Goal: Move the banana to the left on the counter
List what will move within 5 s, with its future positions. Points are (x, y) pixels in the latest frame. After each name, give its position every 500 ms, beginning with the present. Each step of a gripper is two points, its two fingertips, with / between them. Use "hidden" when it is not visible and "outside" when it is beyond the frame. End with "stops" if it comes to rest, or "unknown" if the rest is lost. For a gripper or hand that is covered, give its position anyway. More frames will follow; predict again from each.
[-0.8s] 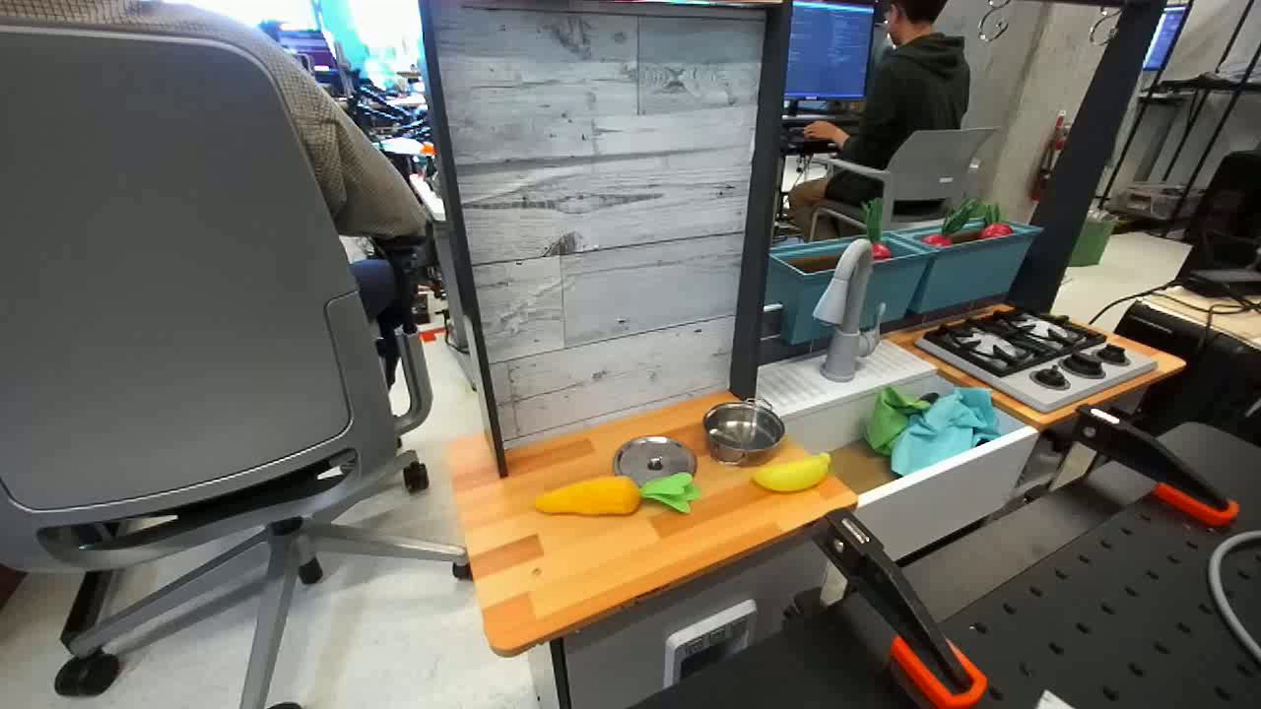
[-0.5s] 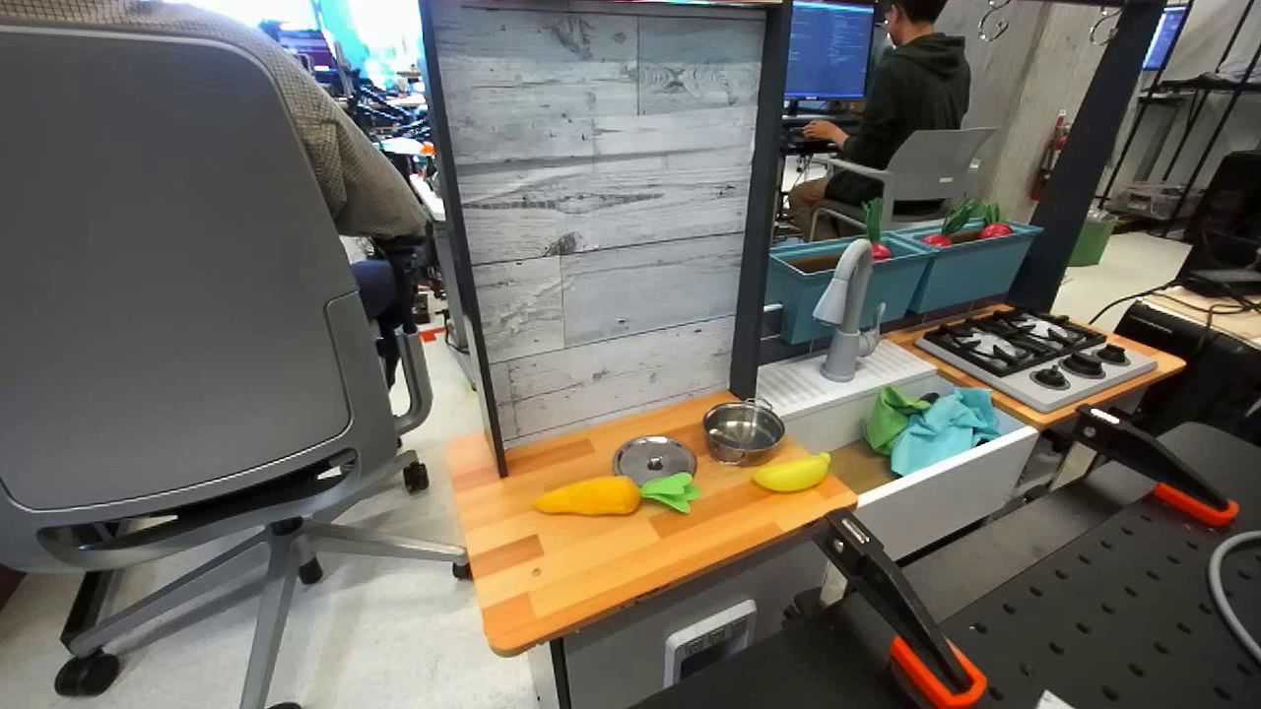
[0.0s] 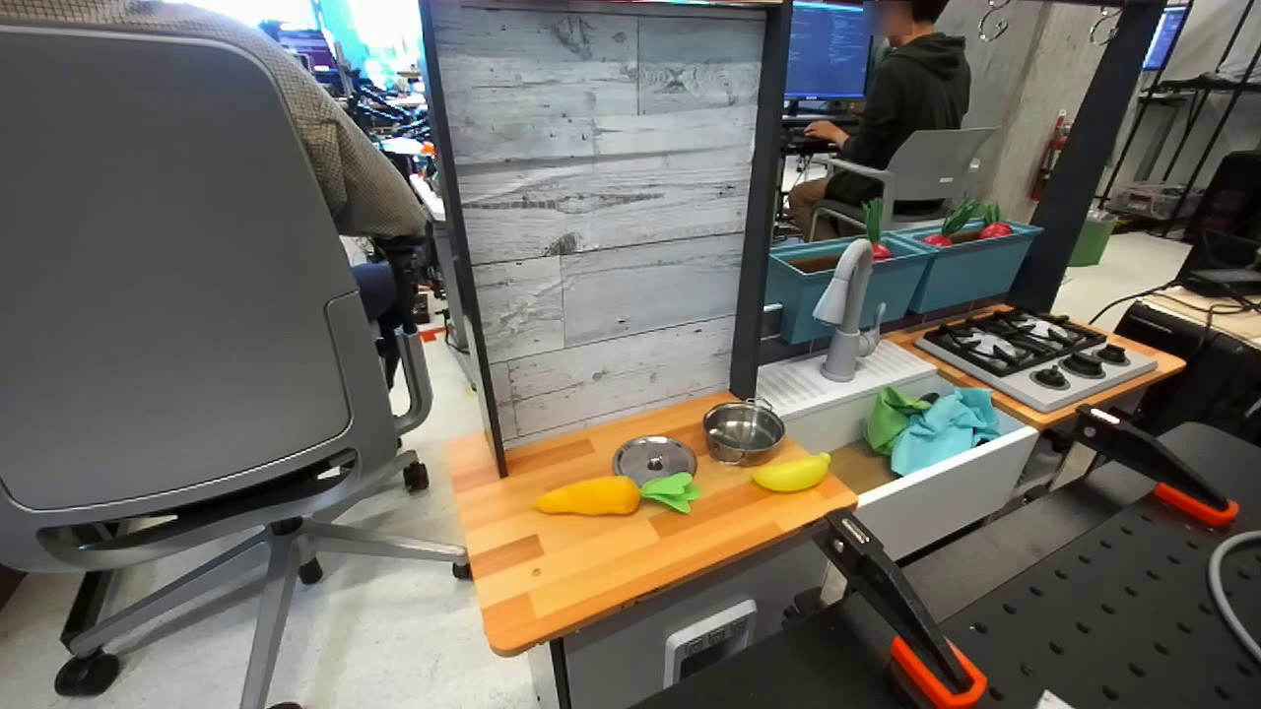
gripper: outside outside (924, 38)/(866, 10) (917, 177)/(911, 181) (891, 293)/(916, 314) (886, 301)/(910, 325) (884, 342)/(919, 375) (843, 370)/(866, 414) (846, 414)/(868, 461) (831, 446)/(854, 494) (815, 461)/(837, 509)

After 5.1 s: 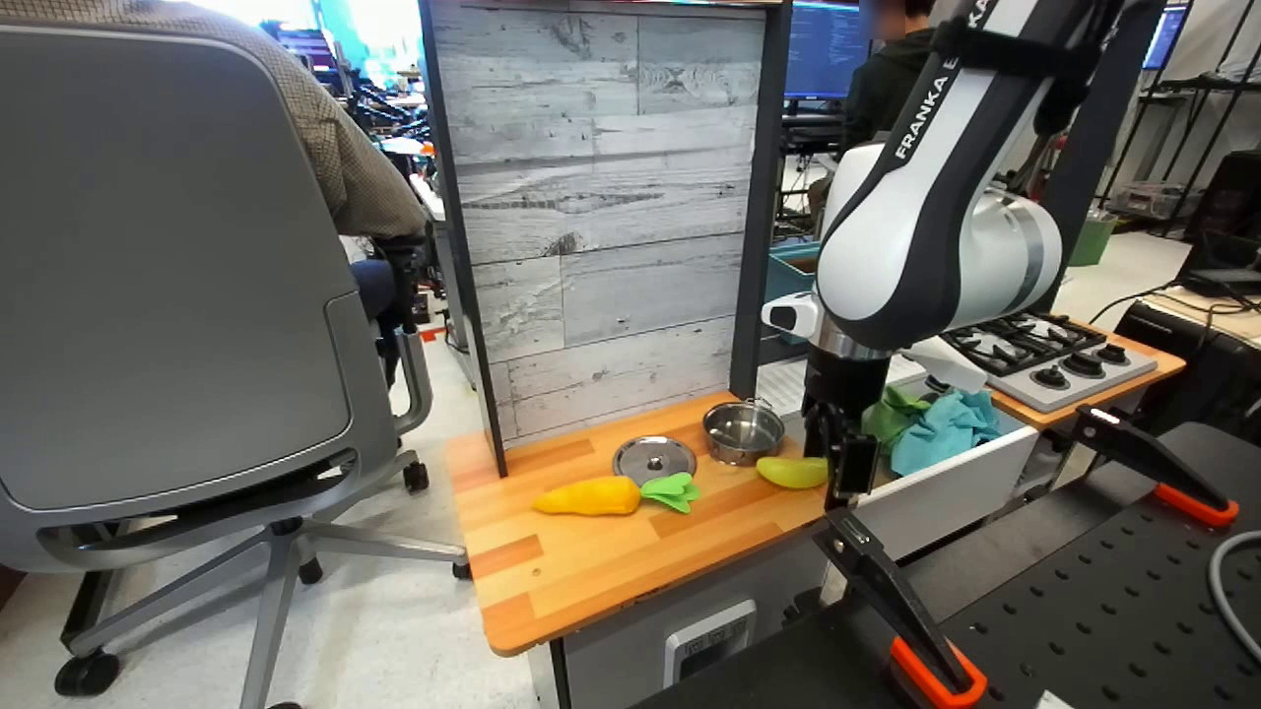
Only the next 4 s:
yellow toy banana: (796, 471) (798, 473) (795, 475) (792, 476) (741, 465) (687, 452) (668, 469) (658, 494) (650, 516)
gripper: (813, 462)/(835, 509) (813, 477)/(822, 498) (816, 485)/(823, 500) (814, 487)/(824, 502) (756, 457)/(768, 473) (706, 451)/(717, 466) (675, 487)/(685, 502) (676, 514)/(685, 529) (669, 501)/(692, 538)

